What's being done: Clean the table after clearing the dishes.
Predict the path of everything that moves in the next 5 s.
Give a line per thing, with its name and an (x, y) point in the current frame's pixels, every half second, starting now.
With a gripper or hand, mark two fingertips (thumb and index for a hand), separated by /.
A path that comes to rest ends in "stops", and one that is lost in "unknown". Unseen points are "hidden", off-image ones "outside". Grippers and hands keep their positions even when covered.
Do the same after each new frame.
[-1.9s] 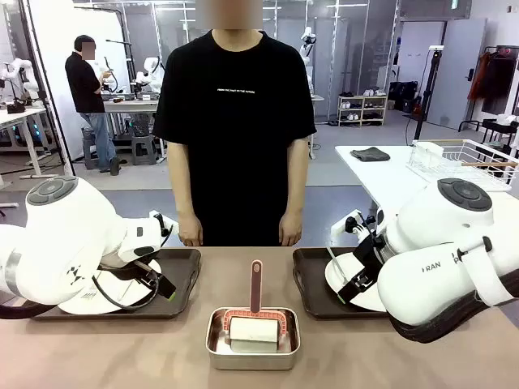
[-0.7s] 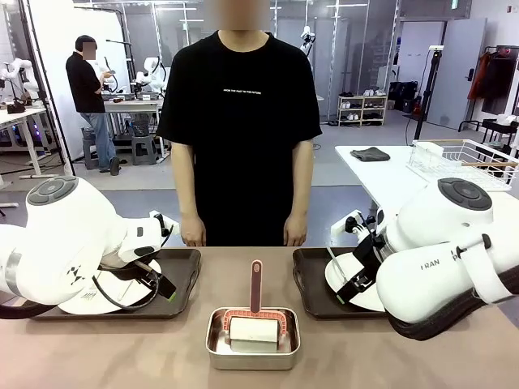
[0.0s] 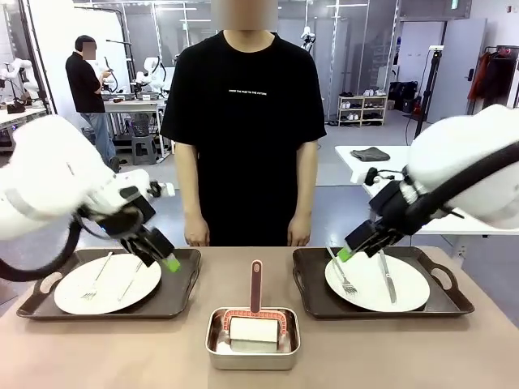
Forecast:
dark brown tray: (379, 282) (379, 282) (379, 282) (379, 282) (379, 282) (379, 282) (379, 282) (365, 272) (354, 260) (372, 212) (383, 185)
white plate: (377, 281) (377, 281) (377, 281) (377, 281) (377, 281) (377, 281) (377, 281) (365, 270) (356, 257) (374, 209) (383, 182)
metal fork: (342, 273) (342, 273) (342, 273) (342, 273) (342, 273) (342, 273) (342, 273) (333, 265) (327, 256) (351, 212) (376, 187)
metal table knife: (388, 277) (388, 277) (388, 277) (388, 277) (388, 277) (388, 277) (388, 277) (375, 265) (363, 252) (374, 208) (379, 182)
hand on the left: (208, 242)/(204, 247) (208, 242)/(204, 247) (208, 242)/(204, 247) (211, 243)/(207, 248) (227, 242)/(223, 248) (263, 239)/(260, 246) (291, 249)/(287, 258) (287, 255)/(283, 266) (282, 252)/(280, 263) (320, 216)/(316, 223) (370, 195)/(365, 201)
hand on the right: (289, 242)/(294, 247) (289, 242)/(294, 247) (289, 242)/(294, 247) (291, 243)/(296, 247) (309, 243)/(315, 247) (365, 241)/(374, 245) (397, 245)/(413, 244) (376, 237)/(386, 233) (358, 225)/(363, 220) (359, 189)/(364, 185) outside
robot's left gripper: (174, 270)/(153, 264) (114, 222)/(105, 237) (25, 220)/(20, 247) outside outside outside stops
robot's right gripper: (366, 256)/(341, 259) (399, 241)/(389, 224) (473, 245)/(475, 216) outside outside stops

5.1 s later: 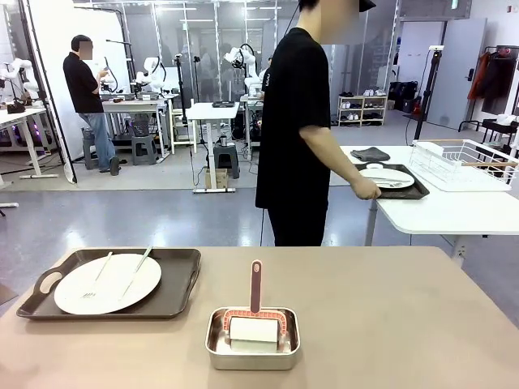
dark brown tray: (384, 181) (391, 176) stops
hand on the left: (379, 192)/(375, 198) (391, 186)/(386, 192) (380, 188)/(375, 193) (348, 194)/(343, 201) (337, 189)/(332, 196) (357, 166)/(354, 172) outside outside outside outside outside
hand on the right: outside (349, 165)/(354, 166) (353, 160)/(359, 161) (359, 155)/(366, 153) (362, 152)/(370, 148) outside outside outside outside outside outside
robot's right gripper: outside outside (476, 237)/(476, 216) (392, 244)/(378, 241) (353, 257)/(337, 267) (344, 263)/(328, 276) (344, 263)/(328, 275) (320, 253)/(307, 268) (285, 252)/(278, 270) (266, 261)/(262, 276) (263, 261)/(261, 274)

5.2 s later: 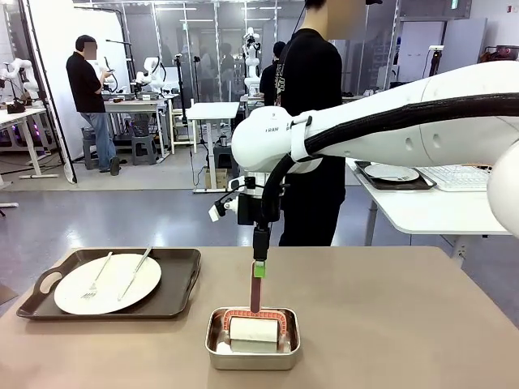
pink lint roller: (255, 311) (255, 311) (255, 311) (255, 311) (255, 311) (255, 310) (254, 307) (253, 301) (260, 284) (298, 273) (329, 279)
hand on the left: outside outside outside outside outside (392, 174)/(386, 178) (390, 169)/(384, 173) (387, 159)/(380, 165) (378, 139)/(373, 148) stops
robot's right gripper: (262, 263)/(259, 276) (260, 271)/(258, 284) (260, 276)/(258, 286) (258, 284)/(257, 287) (257, 285)/(257, 288) (257, 285)/(256, 287) (257, 285)/(257, 288) (258, 279)/(257, 282) (261, 258)/(259, 261) (322, 247)/(317, 247) (347, 258)/(340, 257)

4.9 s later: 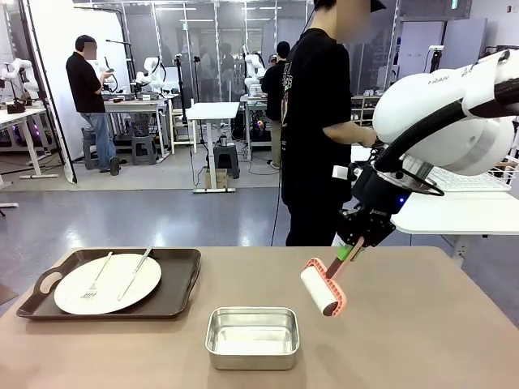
pink lint roller: (330, 280) (325, 276) (327, 264) (332, 255) (328, 260) (328, 259) (328, 264) (327, 267) (334, 267) (348, 267) (372, 269)
white plate: hidden hidden hidden (391, 173) (391, 173) (391, 173) (391, 173) (391, 173) (391, 172) (392, 170) (387, 147)
dark grey cloth: (376, 140) (376, 139) (377, 134) (375, 130) (372, 132) (369, 134) (362, 131) hidden hidden (364, 138) (381, 131)
hand on the left: (378, 135)/(374, 144) (376, 135)/(371, 143) (376, 131)/(372, 140) (384, 130)/(381, 139) (400, 130)/(398, 139) (414, 125)/(414, 133) (436, 113)/(438, 121) (415, 136)/(414, 145) (397, 153)/(393, 162) (392, 162)/(387, 171) (386, 145)/(381, 151)
hand on the right: outside outside outside (371, 122)/(376, 126) outside outside (365, 127)/(364, 134) outside outside (362, 126)/(364, 130) (364, 120)/(369, 124)
robot's right gripper: (349, 259)/(341, 258) (347, 258)/(339, 257) (345, 244)/(338, 241) (354, 242)/(348, 237) (346, 247)/(341, 242) (347, 246)/(342, 242) (348, 252)/(342, 248) (344, 255)/(338, 251) (349, 255)/(343, 251) (367, 256)/(361, 252) (392, 258)/(386, 254)

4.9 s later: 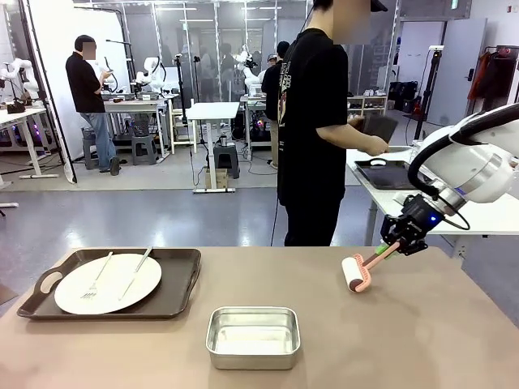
pink lint roller: (365, 268) (399, 270) (427, 270) (454, 271) (462, 270) (458, 265) (444, 257) (440, 255) stops
white plate: (388, 148) (382, 141) (394, 145) (390, 139) (396, 141) (392, 139) (388, 141) (383, 138) (377, 135) (433, 105) (473, 118)
dark grey cloth: (379, 130) (390, 134) (388, 146) (400, 137) (384, 140) (385, 132) (377, 140) (377, 142) (379, 144) (367, 143) (360, 145)
hand on the left: (388, 146)/(382, 152) (381, 139)/(375, 146) (389, 142)/(384, 149) (388, 135)/(382, 143) (394, 138)/(388, 146) (391, 137)/(384, 145) (387, 137)/(380, 145) (386, 133)/(379, 141) (384, 128)/(379, 137) (438, 100)/(432, 110) (475, 111)/(471, 119)
hand on the right: (362, 118)/(367, 122) (372, 129)/(379, 132) outside (378, 126)/(388, 130) outside outside outside outside outside outside outside
robot's right gripper: (386, 258)/(381, 254) (420, 259)/(414, 254) (447, 260)/(441, 255) (476, 259)/(469, 255) (481, 257)/(474, 253) (490, 256)/(482, 253) (467, 241)/(459, 238) (457, 239)/(449, 237) stops

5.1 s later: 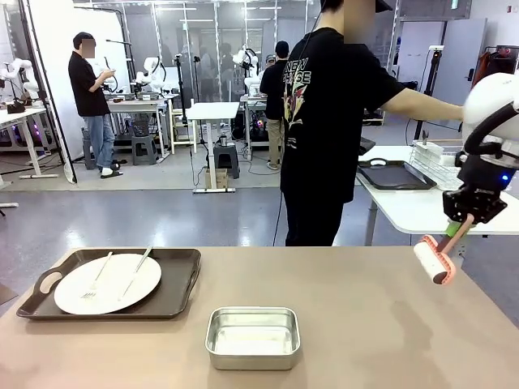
pink lint roller: (440, 252) (410, 233) (360, 242) (312, 248) (273, 267) (257, 287) (253, 294) (248, 300) (250, 304) (253, 312) (255, 314)
white plate: (480, 123) (478, 147) (481, 148) stops
dark grey cloth: (359, 146) (355, 149) hidden (364, 148) (371, 155) (371, 157) (371, 157) (371, 157) (371, 157) hidden hidden
hand on the left: (482, 115)/(478, 123) outside (443, 143)/(438, 152) (380, 169)/(373, 177) (349, 197)/(341, 204) (337, 195)/(328, 202) (329, 195)/(320, 202) (318, 197)/(310, 203) outside (205, 220)/(200, 227) (212, 226)/(208, 233)
hand on the right: outside outside outside outside (359, 156)/(366, 152) outside outside (321, 194)/(323, 198) (309, 208)/(309, 214) (300, 222)/(302, 229) (304, 233)/(306, 241)
robot's right gripper: (459, 237)/(451, 235) (428, 213)/(421, 215) (365, 222)/(362, 226) (317, 222)/(316, 227) (273, 243)/(272, 248) (257, 263)/(256, 269) (252, 267)/(250, 273) (250, 278)/(248, 284) (250, 277)/(248, 283) (252, 288)/(251, 293) (254, 289)/(253, 295)

